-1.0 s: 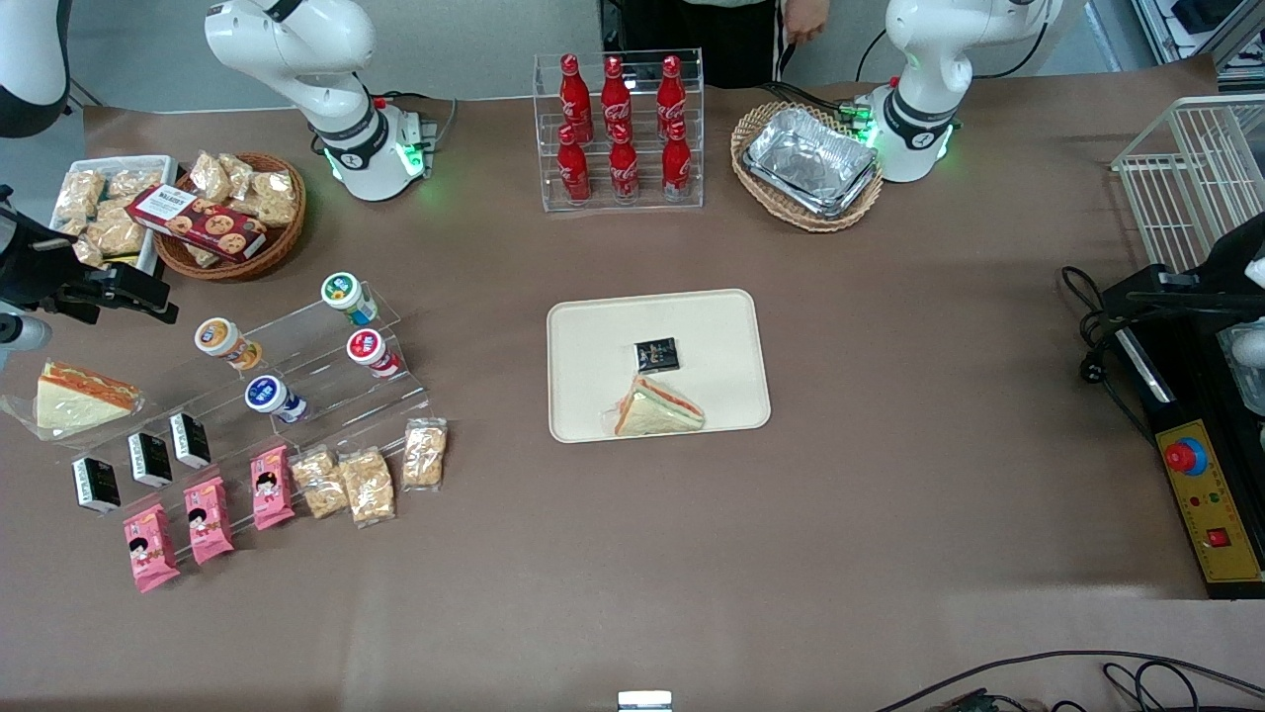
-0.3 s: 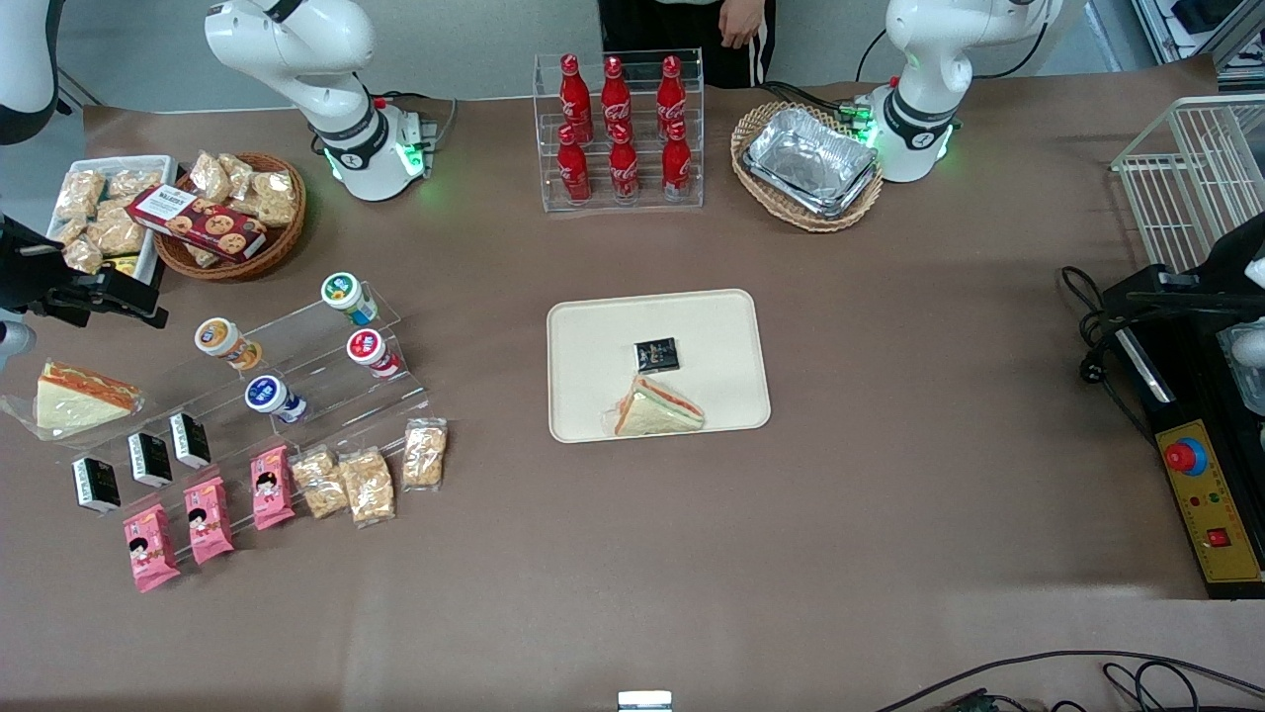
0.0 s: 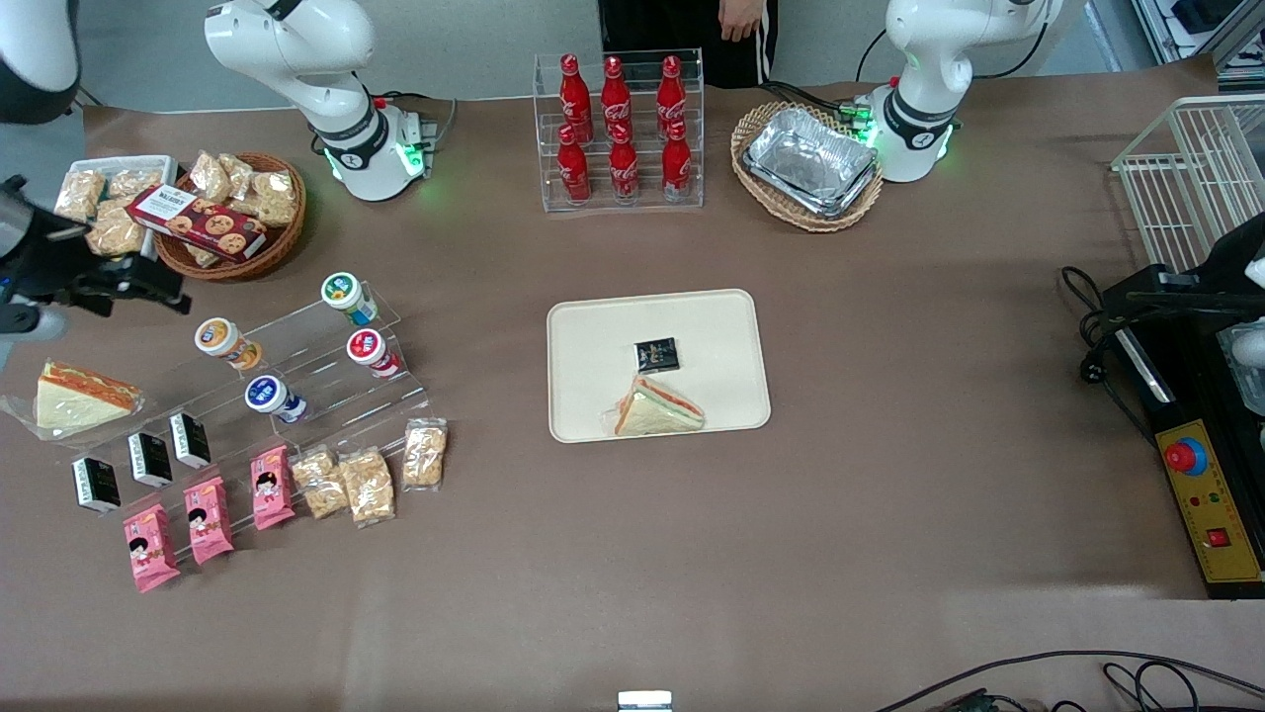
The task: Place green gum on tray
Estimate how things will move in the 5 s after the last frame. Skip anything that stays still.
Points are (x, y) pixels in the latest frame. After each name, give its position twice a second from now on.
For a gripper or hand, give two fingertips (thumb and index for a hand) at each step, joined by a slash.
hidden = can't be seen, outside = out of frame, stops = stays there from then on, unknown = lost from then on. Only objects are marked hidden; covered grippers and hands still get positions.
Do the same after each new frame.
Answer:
green gum bottle: (348, 299) (348, 299) (348, 299) (348, 299) (348, 299) (348, 299) (348, 299) (345, 294) (337, 283) (310, 231) (391, 214)
human hand on the right: (723, 30)/(731, 42) (743, 24)/(751, 35) (809, 15)/(815, 25) (780, 4)/(785, 11) (761, 10)/(767, 20) outside outside outside outside outside outside
gripper: (114, 310)/(185, 308) (208, 231)/(277, 227) (229, 179)/(297, 174) (259, 222)/(321, 218) (302, 277)/(359, 276) (312, 295)/(366, 295) (319, 299)/(365, 300) (333, 299)/(366, 300) (313, 276)/(349, 276) (268, 221)/(309, 219) (366, 193)/(409, 195)

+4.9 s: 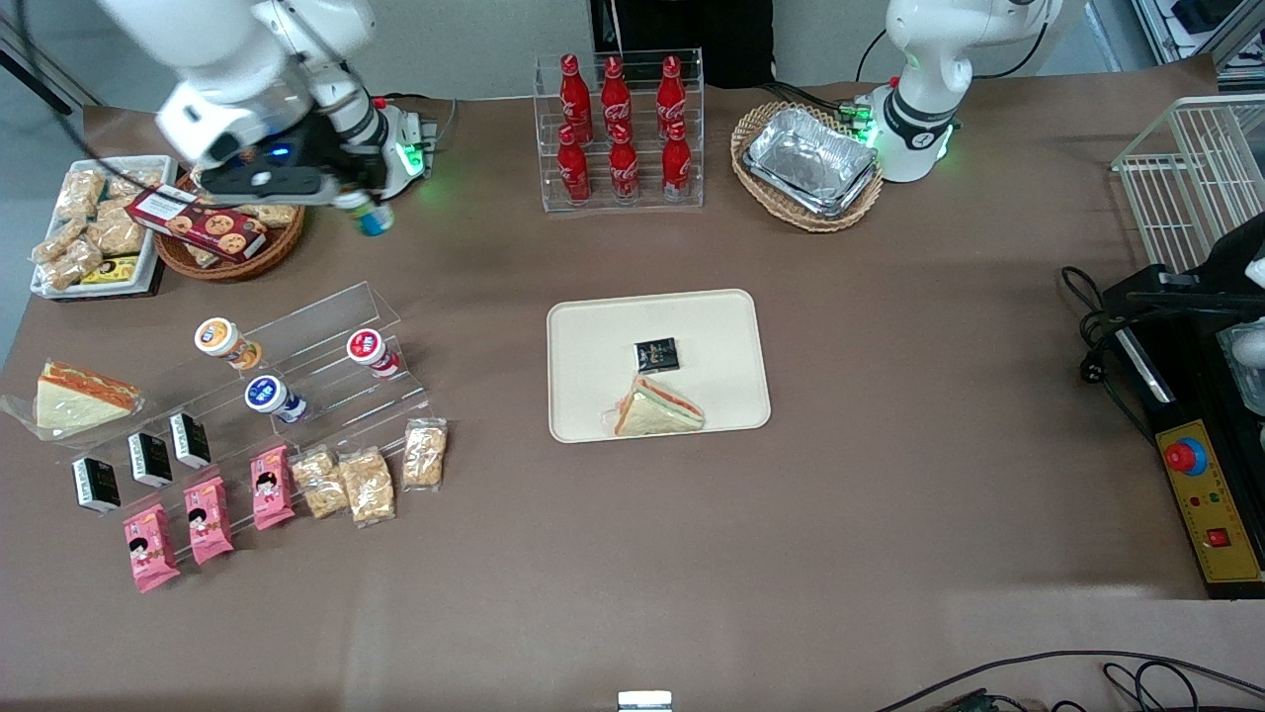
green gum bottle: (366, 212) (482, 223) hidden hidden hidden hidden hidden hidden (573, 324) stops
gripper: (338, 199)/(381, 199) (463, 210)/(503, 215) (528, 283)/(564, 288) (548, 315)/(580, 319) (554, 326)/(585, 330) (563, 324)/(593, 327) (553, 323)/(602, 328) (555, 325)/(605, 329) (492, 316)/(550, 323) (333, 378)/(395, 383) (177, 364)/(243, 365)

